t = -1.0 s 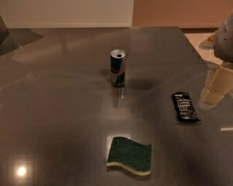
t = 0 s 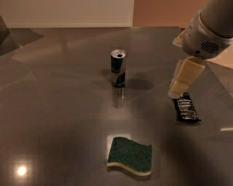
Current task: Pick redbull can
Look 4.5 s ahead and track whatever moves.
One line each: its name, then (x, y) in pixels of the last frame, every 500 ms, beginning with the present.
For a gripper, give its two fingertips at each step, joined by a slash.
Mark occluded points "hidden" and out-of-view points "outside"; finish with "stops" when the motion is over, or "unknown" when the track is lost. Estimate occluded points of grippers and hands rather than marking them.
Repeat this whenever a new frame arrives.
Red Bull can: (118, 68) (118, 68) (118, 68) (118, 68) (118, 68) (118, 68) (119, 66) (121, 61) (123, 56) (124, 50)
robot gripper: (173, 96)/(174, 43) (149, 89)/(156, 42) (131, 82)/(142, 41) (121, 79)/(133, 42) (114, 78)/(128, 44) (113, 74)/(122, 49) (115, 66)/(118, 56) (118, 60)/(120, 49) (121, 54)/(123, 40) (122, 48)/(124, 33)

